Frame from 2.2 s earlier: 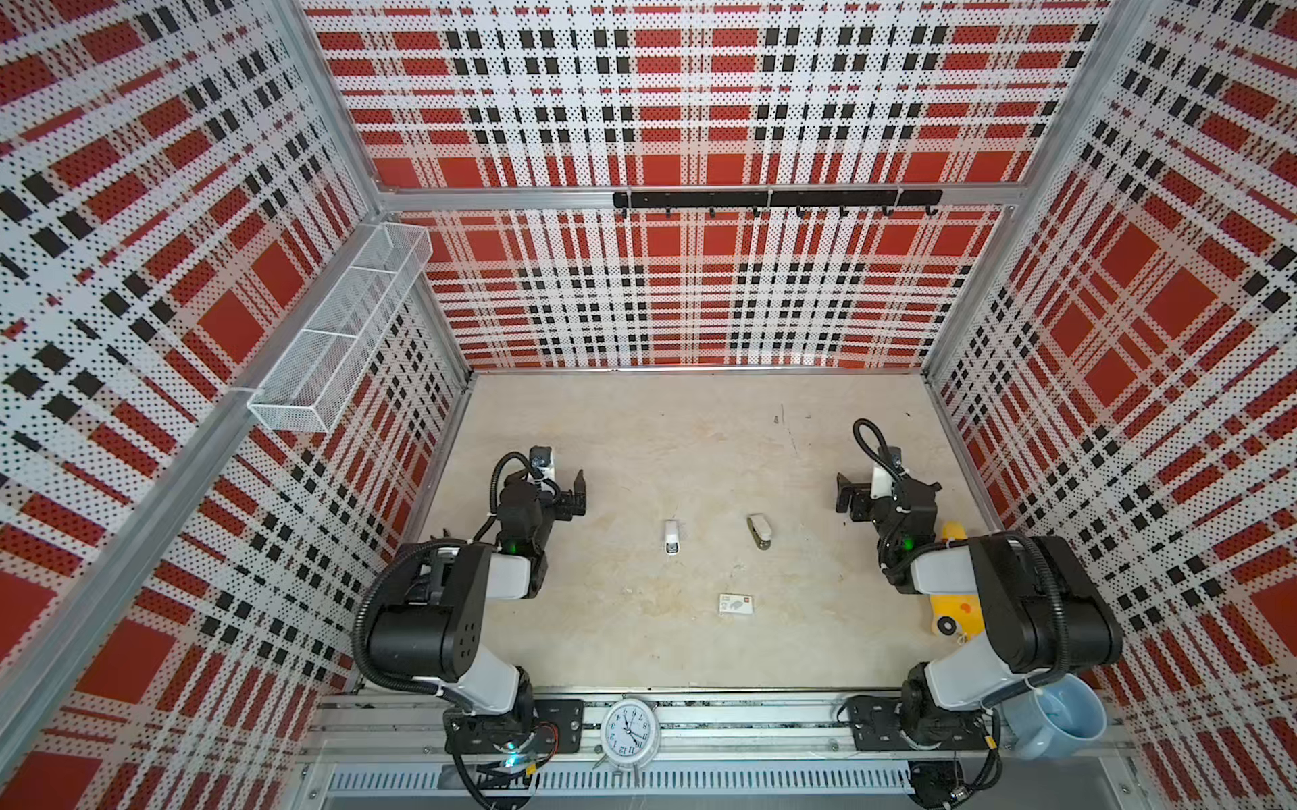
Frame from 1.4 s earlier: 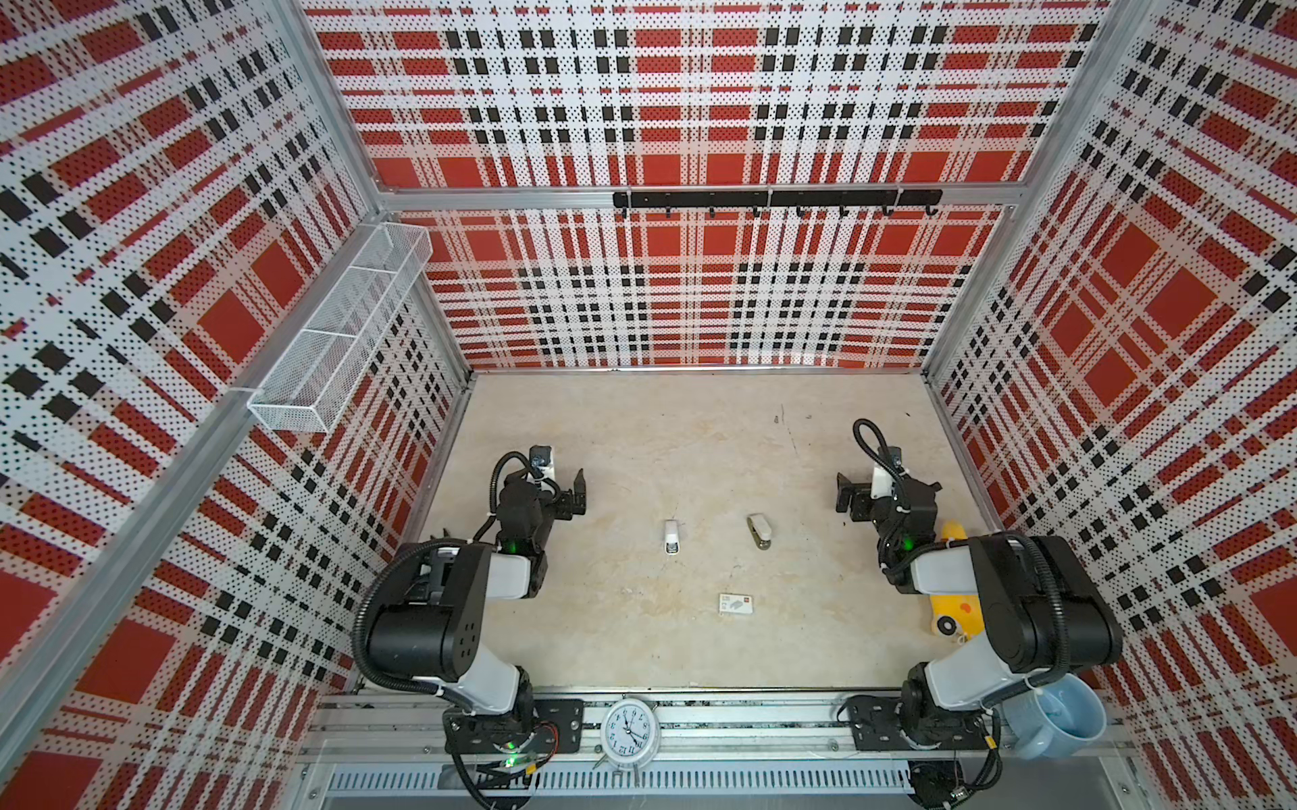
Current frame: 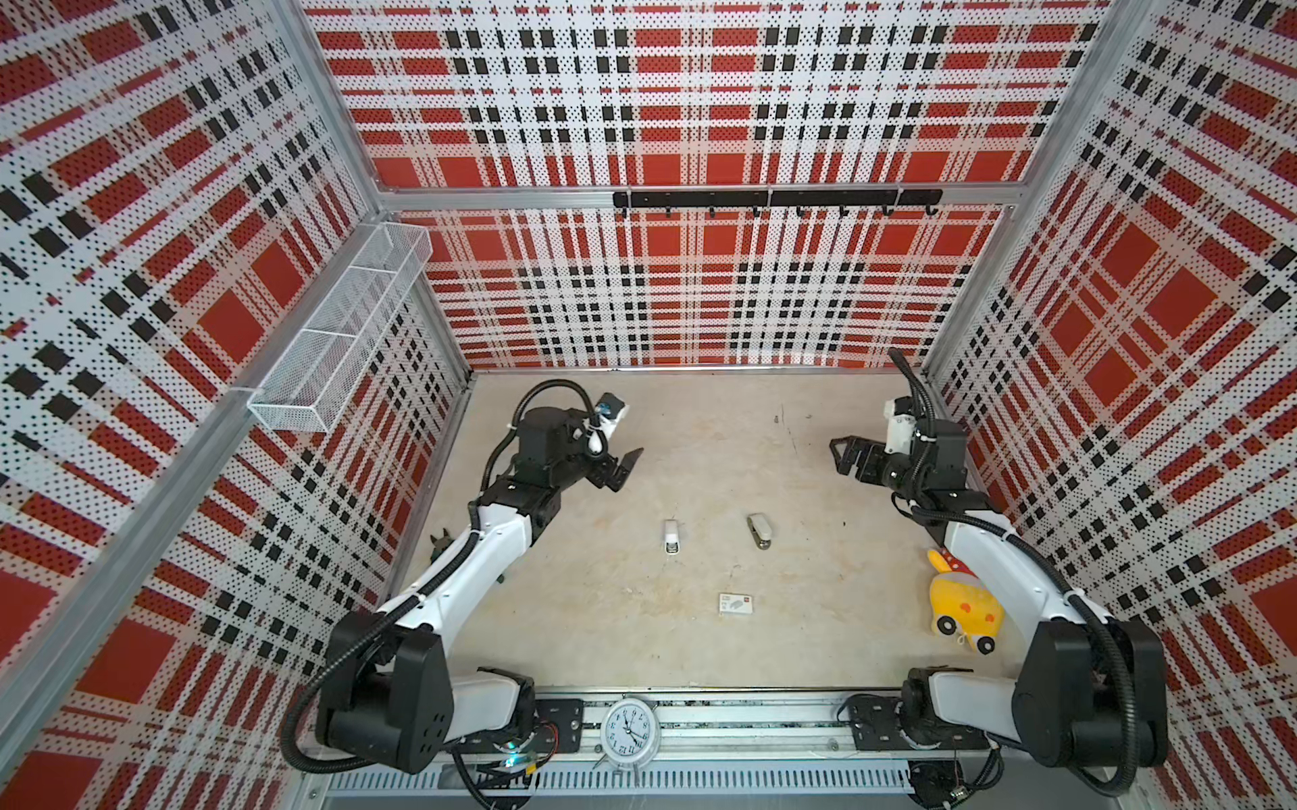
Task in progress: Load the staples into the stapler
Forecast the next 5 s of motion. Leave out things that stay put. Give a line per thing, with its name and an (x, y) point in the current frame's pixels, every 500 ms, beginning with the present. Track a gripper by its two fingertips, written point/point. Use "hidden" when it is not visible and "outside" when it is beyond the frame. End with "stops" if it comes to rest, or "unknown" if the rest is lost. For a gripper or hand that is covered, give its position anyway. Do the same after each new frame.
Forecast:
left gripper: (642, 450)/(604, 437) (702, 491)/(681, 468) (762, 533)/(758, 498) (766, 549)/(770, 512) (730, 581)/(730, 547) (727, 612)/(727, 579) (732, 619)/(732, 588) (731, 615)/(731, 591) (731, 615)/(731, 595) (745, 616)/(744, 595) (754, 618)/(752, 598)
right gripper: (829, 443)/(859, 439) (831, 472)/(860, 463) (833, 500)/(861, 486) (857, 506)/(882, 492) (833, 531)/(857, 516) (798, 558)/(824, 581) (794, 556)/(818, 581) (792, 555)/(817, 579) (795, 556)/(821, 581) (793, 562)/(816, 587) (785, 570)/(803, 596)

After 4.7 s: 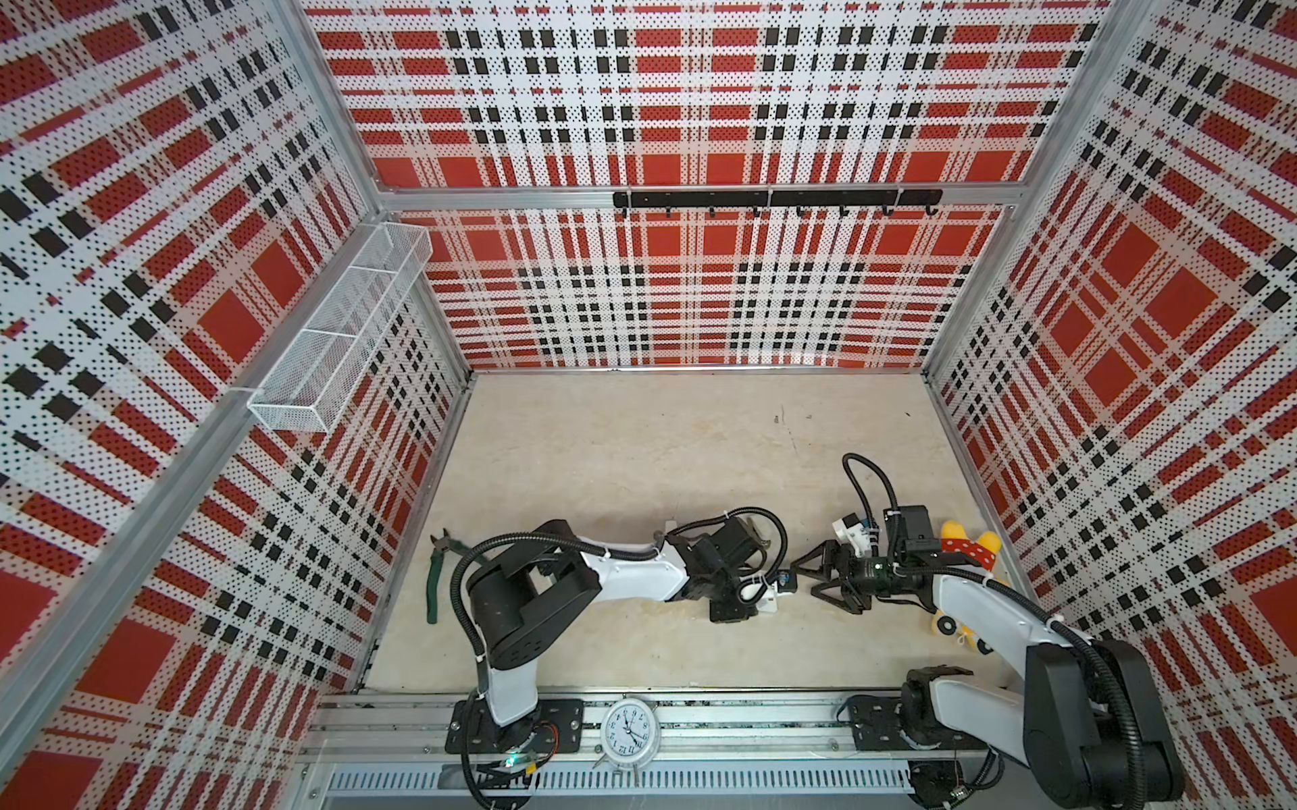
right gripper: (790, 565)/(811, 591) (782, 573)/(798, 599) (774, 578)/(792, 601) (772, 583)/(786, 605) (772, 601)/(784, 624) (775, 597)/(784, 615) stops

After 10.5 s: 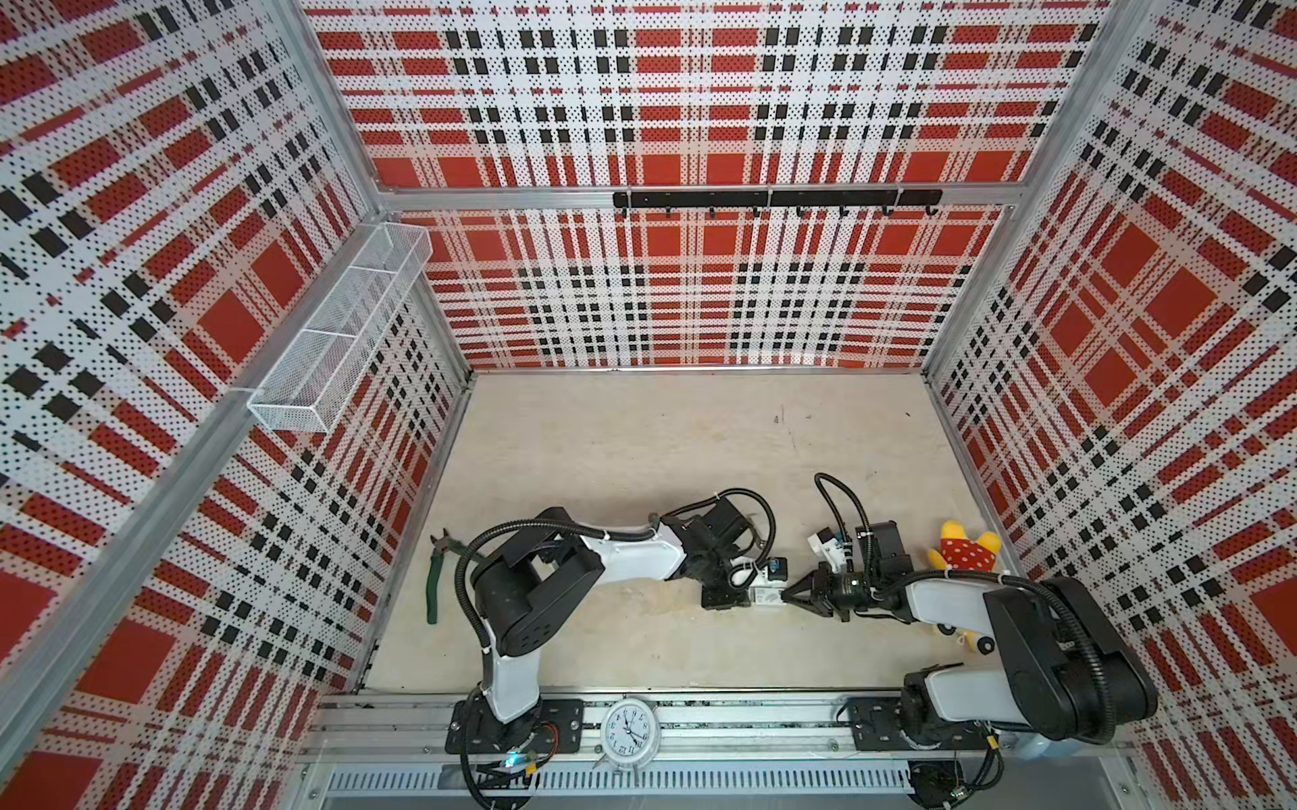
white staple box sleeve: (768, 595) (774, 595) (784, 595) (790, 594) stops
left gripper: (750, 603)/(750, 585) (750, 603)/(750, 585) (748, 603)/(748, 585) (748, 604)/(748, 585) (748, 605)/(748, 585) (750, 600)/(750, 576) (753, 584)/(755, 558) (755, 554)/(764, 530) (761, 546)/(773, 523) stops
right gripper: (780, 593)/(784, 599) (784, 593)/(788, 599) (796, 591)/(801, 597) (801, 589)/(805, 596) (806, 588)/(810, 596) (809, 566)/(813, 575) (815, 546)/(819, 554) (825, 535)/(829, 542) stops

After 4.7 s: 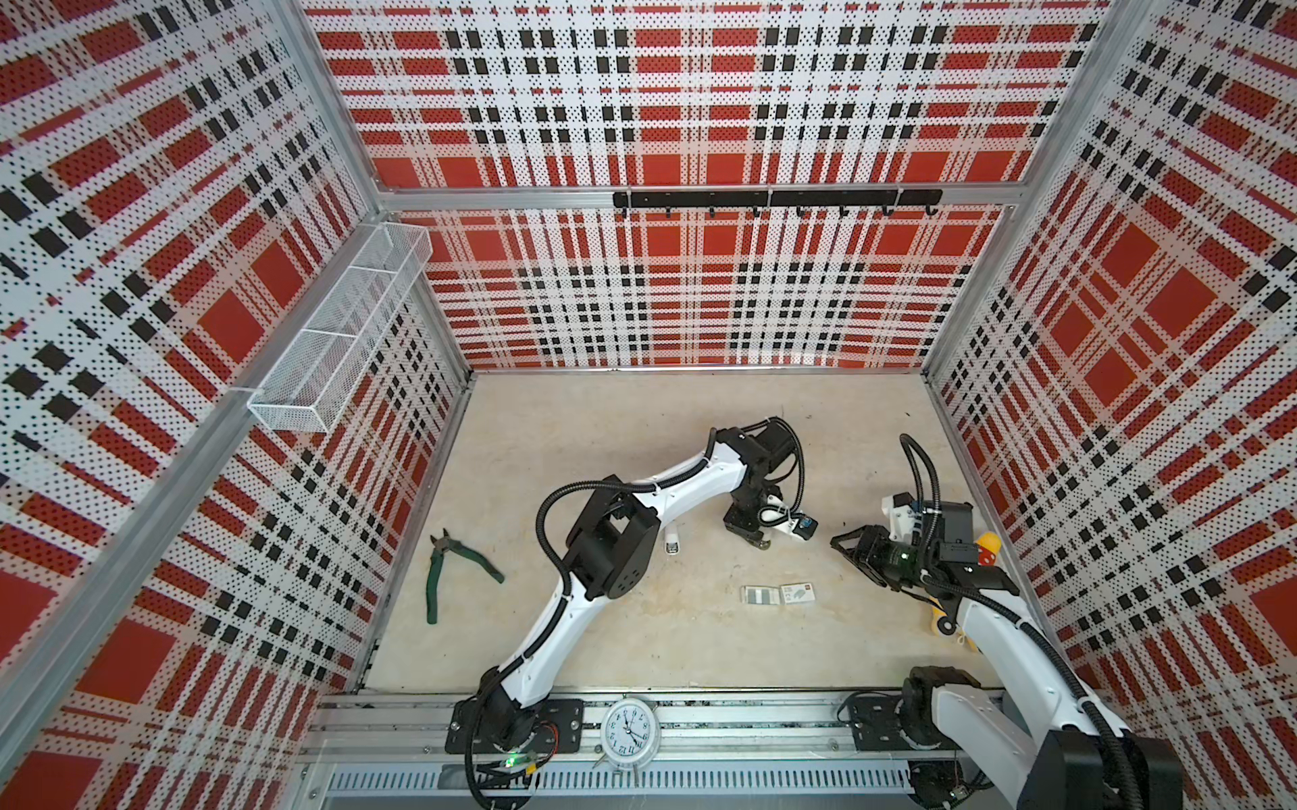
beige mini stapler: (760, 531) (760, 531) (761, 531) (764, 528) (768, 525) (777, 528) (782, 525) (782, 526) (784, 521) (786, 514) (792, 507)
left gripper: (758, 545)/(772, 526) (756, 541)/(770, 529) (756, 539)/(769, 527) (760, 533)/(769, 521) (768, 527)/(772, 515) (777, 529)/(781, 516) (781, 525)/(785, 513) (782, 528)/(786, 514) (785, 520)/(788, 507) (790, 510)/(790, 498) (801, 503)/(800, 490)
right gripper: (829, 539)/(833, 545) (829, 541)/(833, 547) (829, 539)/(833, 545) (821, 539)/(828, 547) (809, 537)/(818, 548) (800, 529)/(806, 538) stops

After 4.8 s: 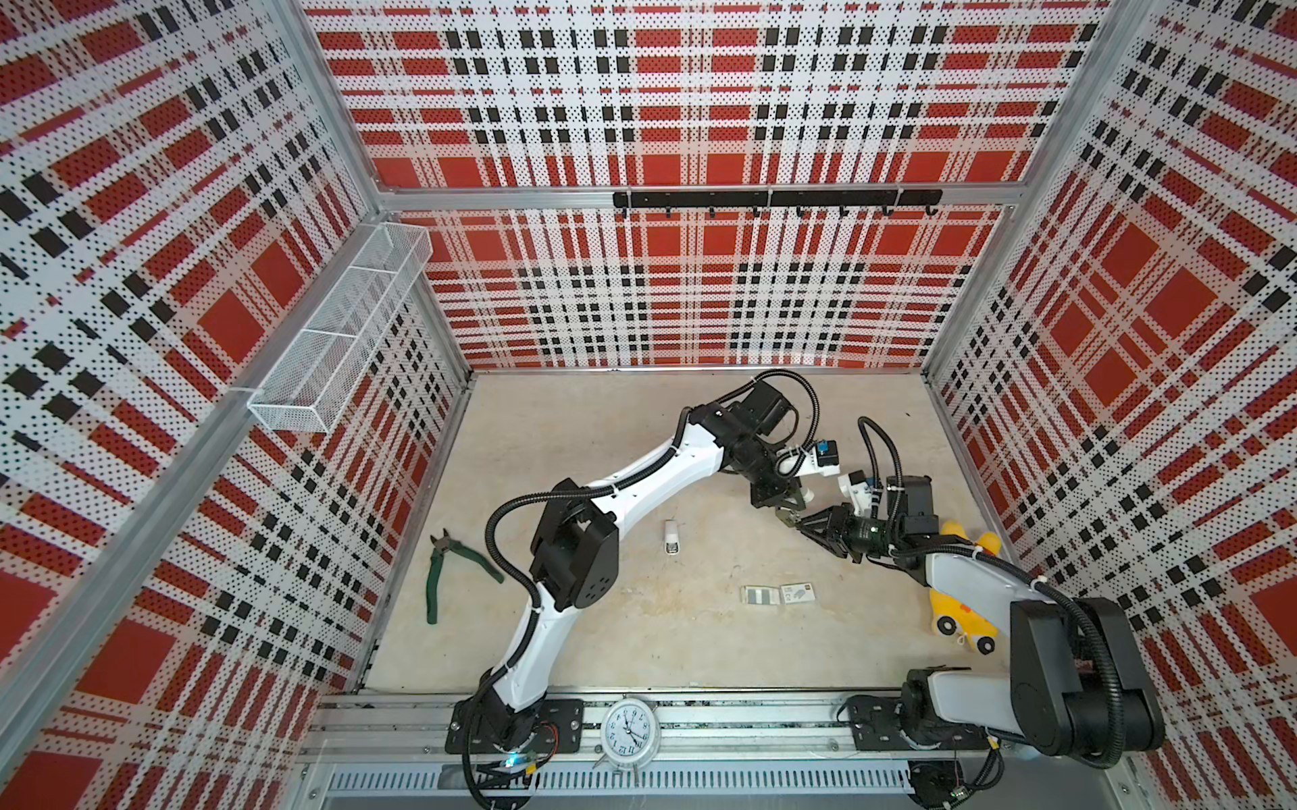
beige mini stapler: (790, 508) (794, 504) (792, 496) (805, 500) (806, 503) (805, 504) (805, 501) (805, 505) (799, 514) (791, 524) (784, 535)
left gripper: (796, 504)/(796, 492) (807, 500)/(805, 488) (803, 488)/(807, 478) (815, 490)/(819, 480) (816, 490)/(820, 480) (817, 490)/(821, 480) (810, 495)/(818, 478) (779, 482)/(788, 471) (746, 487)/(754, 479) (713, 499)/(722, 490) (679, 510)/(689, 502)

